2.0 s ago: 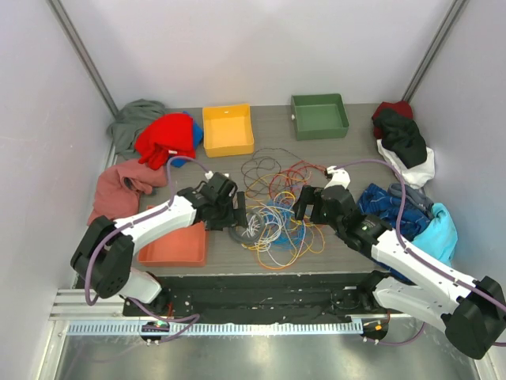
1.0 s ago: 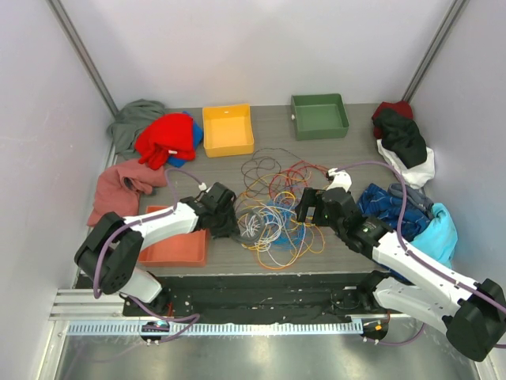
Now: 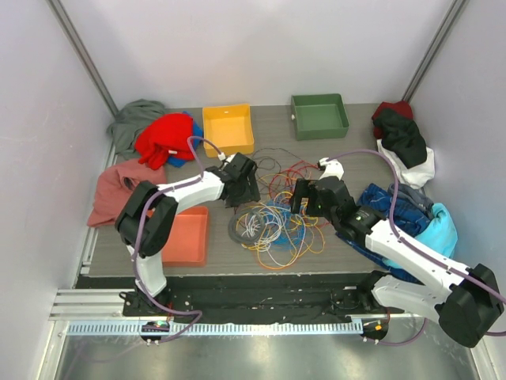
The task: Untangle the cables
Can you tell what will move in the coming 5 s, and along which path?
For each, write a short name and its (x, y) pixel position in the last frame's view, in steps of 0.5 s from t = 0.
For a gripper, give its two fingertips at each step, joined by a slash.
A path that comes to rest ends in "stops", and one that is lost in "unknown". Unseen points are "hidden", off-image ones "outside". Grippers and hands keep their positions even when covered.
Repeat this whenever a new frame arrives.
thin yellow cable: (267, 187) (267, 187) (263, 182) (240, 142) (252, 101) (234, 152) (226, 134) (223, 126) (224, 130) stops
red cable: (296, 184) (296, 184) (296, 184) (299, 188) (302, 191) stops
thin black cable: (267, 168) (267, 168) (267, 166) (260, 166) (252, 182) stops
robot's left gripper: (238, 205)/(256, 199) (251, 199)/(257, 197) (246, 183)/(247, 183) (228, 114)/(229, 114) (221, 88)/(222, 88) (218, 122)/(218, 122) (216, 107)/(217, 107) (203, 88)/(203, 88) (216, 120)/(220, 118) (207, 112)/(224, 103) (242, 199)/(259, 197)
robot's right gripper: (291, 201)/(317, 201) (292, 201)/(318, 201) (292, 201)/(318, 201) (289, 191)/(315, 191) (282, 174)/(308, 174) (296, 190)/(320, 190) (298, 200)/(323, 200) (296, 206)/(320, 206) (294, 209)/(319, 209) (295, 208)/(321, 209) (300, 209)/(324, 215)

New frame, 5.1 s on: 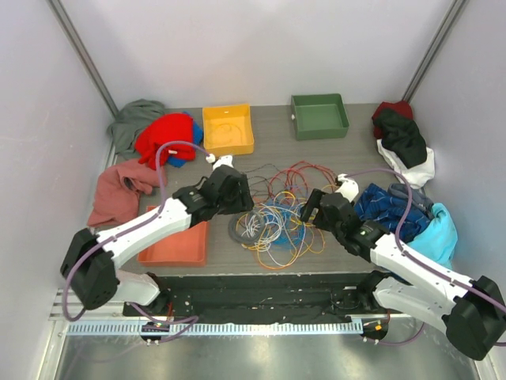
blue cable: (285, 214) (285, 214) (285, 214) (286, 213) (294, 179) (303, 111) (304, 124) (306, 130) (311, 100) (316, 109) (319, 120)
robot's left gripper: (236, 205)/(253, 203) (230, 221)/(246, 218) (230, 221)/(245, 218) (230, 221)/(245, 218) (228, 220)/(243, 217) (227, 194)/(245, 192) (222, 193)/(239, 191) (209, 213)/(225, 210) (208, 219)/(224, 216) (211, 221)/(229, 218) (216, 217)/(234, 214)
robot's right gripper: (303, 209)/(325, 216) (315, 206)/(327, 212) (313, 203)/(326, 209) (319, 200)/(320, 200) (319, 139)/(319, 139) (350, 70)/(350, 70) (325, 99)/(325, 99) (317, 98)/(317, 98) (333, 70)/(333, 70) (326, 78)/(334, 83) (307, 93)/(324, 102)

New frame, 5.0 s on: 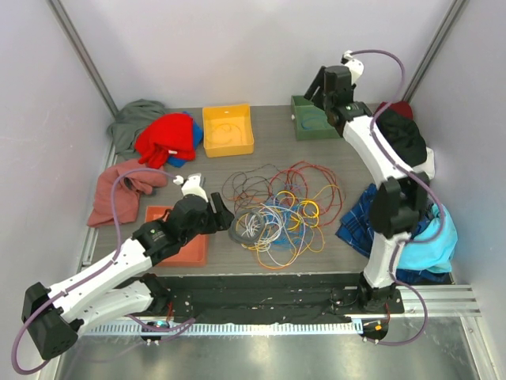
blue cable: (283, 219) (283, 219) (283, 219) (285, 198) (292, 127) (297, 107) (306, 105) (317, 103) (317, 117) stops
robot's left gripper: (215, 217)/(233, 215) (222, 219)/(239, 217) (223, 223)/(239, 221) (224, 224)/(239, 222) (224, 225)/(240, 222) (224, 225)/(239, 222) (220, 223)/(236, 220) (218, 226)/(235, 223) (222, 226)/(239, 224) (224, 225)/(240, 223) (221, 232)/(236, 229)
robot's right gripper: (310, 91)/(327, 100) (289, 176)/(305, 178) (298, 186)/(311, 189) (303, 190)/(304, 190) (312, 114)/(312, 114) (318, 88)/(318, 89) (332, 87)/(332, 87) (336, 89)/(336, 89) (325, 96)/(339, 104) (304, 121)/(320, 127) (297, 197)/(309, 198)

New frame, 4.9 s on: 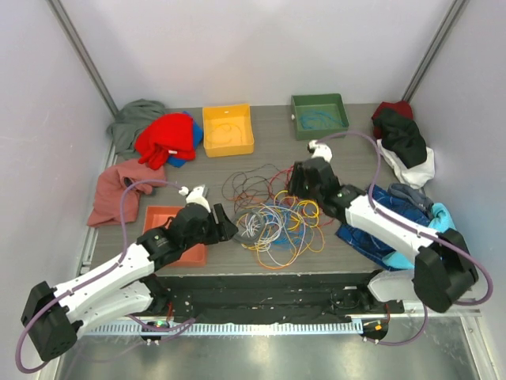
blue cable: (285, 226) (285, 226) (285, 226) (285, 226) (285, 226) (294, 198) (303, 173) (300, 166) (296, 168) (289, 153) (273, 154)
robot's left gripper: (221, 231)/(237, 228) (222, 234)/(238, 231) (224, 231)/(239, 228) (224, 232)/(239, 229) (224, 232)/(239, 229) (224, 225)/(239, 222) (223, 204)/(239, 203) (253, 191)/(270, 200) (276, 194)/(294, 205) (270, 181)/(270, 181) (256, 117)/(256, 117)
robot's right gripper: (290, 184)/(302, 185) (304, 213)/(314, 214) (300, 212)/(309, 213) (297, 220)/(305, 221) (301, 221)/(301, 221) (311, 134)/(311, 134) (319, 90)/(319, 90) (311, 81)/(311, 81) (300, 94)/(300, 94) (328, 122)/(328, 122) (303, 167)/(316, 167)

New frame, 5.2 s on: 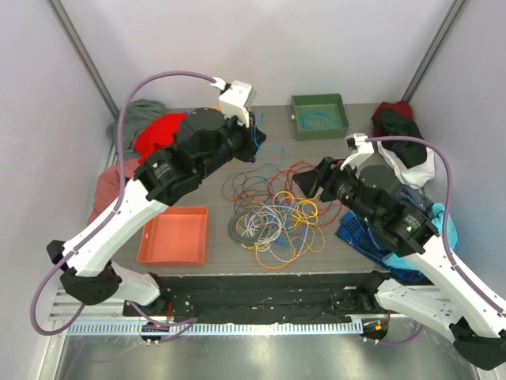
blue cable: (265, 157) (265, 163) (274, 162) (282, 159) (288, 161) (288, 164) (289, 158) (292, 153) (293, 155) (293, 160) (297, 155)
robot's left gripper: (265, 135)/(265, 135) (272, 149)/(272, 149) (280, 157)/(280, 157) (292, 156)/(292, 156) (297, 159)/(297, 159) (293, 164)/(293, 164) (297, 152)/(297, 152) (301, 151)/(301, 151) (303, 156)/(304, 156) (301, 166)/(302, 166) (275, 169)/(292, 172)
robot's right gripper: (294, 175)/(310, 174) (284, 175)/(298, 172) (274, 177)/(287, 172) (276, 182)/(289, 176) (277, 174)/(284, 173) (288, 172)/(295, 170) (286, 187)/(301, 182) (284, 184)/(298, 176) (277, 179)/(291, 171) (284, 167)/(288, 165) (303, 159)/(303, 159)

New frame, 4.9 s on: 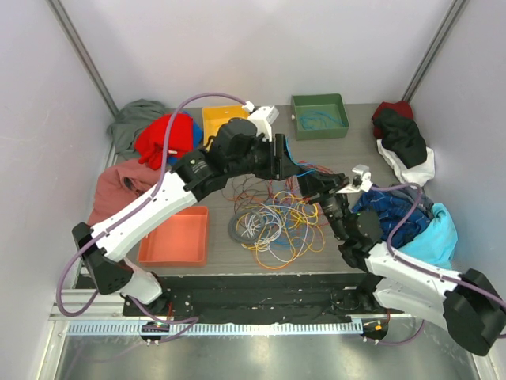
blue cable: (295, 166) (303, 128) (331, 80) (317, 106) (315, 117) (314, 130) (313, 135) (313, 133) (313, 130) (313, 126) (315, 121)
robot's left gripper: (285, 167)/(298, 169) (249, 176)/(277, 180) (223, 212)/(250, 214) (219, 225)/(245, 226) (220, 224)/(247, 226) (224, 226)/(250, 226) (221, 229)/(246, 229) stops
robot's right gripper: (297, 164)/(297, 163) (310, 135)/(310, 135) (332, 74)/(332, 74) (321, 94)/(321, 94) (314, 97)/(327, 103) (310, 75)/(330, 83) (308, 145)/(327, 151) (310, 145)/(325, 150) (319, 144)/(320, 144) (324, 106)/(324, 106) (336, 60)/(336, 60)

